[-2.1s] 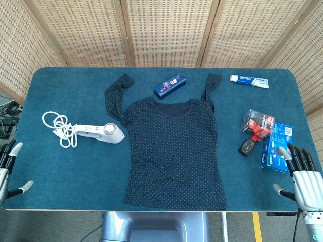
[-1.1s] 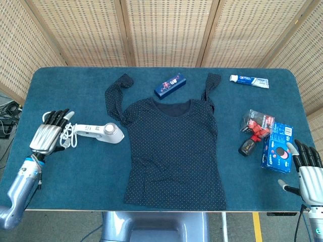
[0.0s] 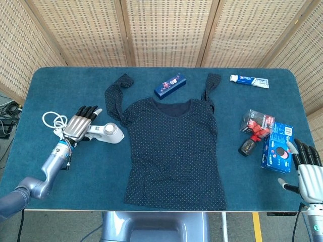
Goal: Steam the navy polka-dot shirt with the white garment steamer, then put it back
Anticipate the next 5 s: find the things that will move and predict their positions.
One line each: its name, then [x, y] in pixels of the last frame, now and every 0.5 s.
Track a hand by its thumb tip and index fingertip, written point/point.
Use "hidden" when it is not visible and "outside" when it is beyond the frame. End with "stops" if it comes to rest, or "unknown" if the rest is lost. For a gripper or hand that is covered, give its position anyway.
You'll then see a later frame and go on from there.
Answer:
white garment steamer: [94, 132] [94, 130] [97, 128] [108, 124] [135, 116] [167, 122] [188, 146] [188, 152] [182, 151] [172, 146] [157, 138]
left robot hand: [94, 135]/[101, 110] [97, 132]/[103, 112] [99, 130]/[103, 118] [106, 126]/[110, 117] [132, 119]/[139, 108] [167, 126]/[175, 116] [187, 150]/[196, 141] [186, 158]/[195, 150] [180, 156]/[189, 149] [170, 149]/[179, 142] [156, 141]/[164, 134]
right robot hand: [279, 179]/[287, 142] [278, 179]/[287, 142] [278, 179]/[285, 143] [278, 179]/[286, 142] [283, 176]/[294, 139] [290, 174]/[304, 138] [294, 174]/[308, 138] [294, 173]/[308, 138] [293, 174]/[307, 138] [291, 174]/[304, 138] [288, 174]/[300, 138]

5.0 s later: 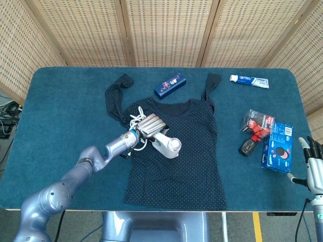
white garment steamer: [157, 138] [162, 148] [161, 150] [152, 142] [152, 145] [163, 158] [159, 155] [144, 143] [146, 154] [150, 171] [147, 168]
left robot hand: [156, 141]/[164, 134] [160, 153]/[169, 145] [159, 154]/[169, 148] [151, 145]/[158, 139] [150, 149]/[158, 143] [161, 162]/[171, 156] [157, 159]/[166, 153] [143, 147]/[151, 141] [144, 159]/[154, 153] [147, 175]/[159, 173] [144, 171]/[154, 167]
right robot hand: [288, 174]/[300, 138] [287, 174]/[299, 138] [287, 175]/[298, 139] [285, 175]/[296, 139] [285, 175]/[295, 139] [285, 175]/[295, 139] [284, 175]/[294, 139] [282, 176]/[291, 140] [282, 176]/[290, 140] stops

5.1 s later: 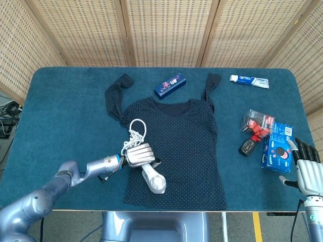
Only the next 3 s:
white garment steamer: [147, 166] [132, 151] [112, 136] [91, 125] [90, 126] [93, 131] [95, 135]
left robot hand: [143, 169]/[153, 166] [129, 155]/[138, 149] [111, 139]/[117, 130] [90, 126]/[92, 115] [91, 128]/[93, 117] [96, 133]/[101, 114] [95, 140]/[104, 112]
right robot hand: [280, 177]/[288, 141] [278, 177]/[285, 142] [276, 178]/[283, 142] [273, 179]/[280, 143] stops

